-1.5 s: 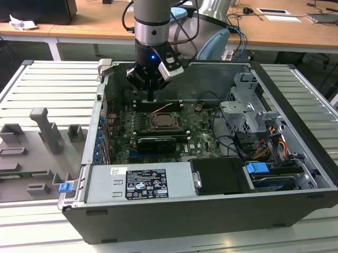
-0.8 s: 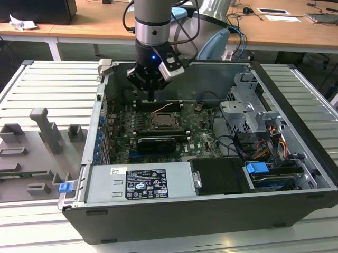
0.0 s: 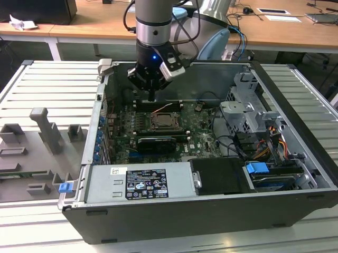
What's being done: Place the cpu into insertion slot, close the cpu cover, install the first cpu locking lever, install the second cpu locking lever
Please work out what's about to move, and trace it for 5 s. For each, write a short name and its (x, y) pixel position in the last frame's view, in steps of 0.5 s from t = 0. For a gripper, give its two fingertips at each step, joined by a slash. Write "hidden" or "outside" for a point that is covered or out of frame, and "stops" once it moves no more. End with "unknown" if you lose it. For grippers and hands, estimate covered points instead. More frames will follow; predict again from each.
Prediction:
gripper: (151, 102)/(151, 102) (152, 102)/(151, 102) (152, 102)/(152, 102) (152, 102)/(152, 102) (158, 104)/(157, 104) (159, 107)/(159, 107) (160, 108)/(160, 108) (162, 108)/(162, 108) (165, 110)/(165, 110) (166, 110)/(166, 110) (168, 111)/(167, 111)

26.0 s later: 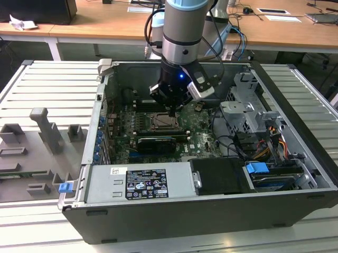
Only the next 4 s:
gripper: (172, 117)/(171, 117) (172, 118)/(171, 118) (171, 120)/(171, 120) (171, 124)/(171, 124) (169, 124)/(169, 124) (167, 124)/(167, 124) (167, 124)/(167, 124) (166, 124)/(166, 124) (164, 124)/(163, 124)

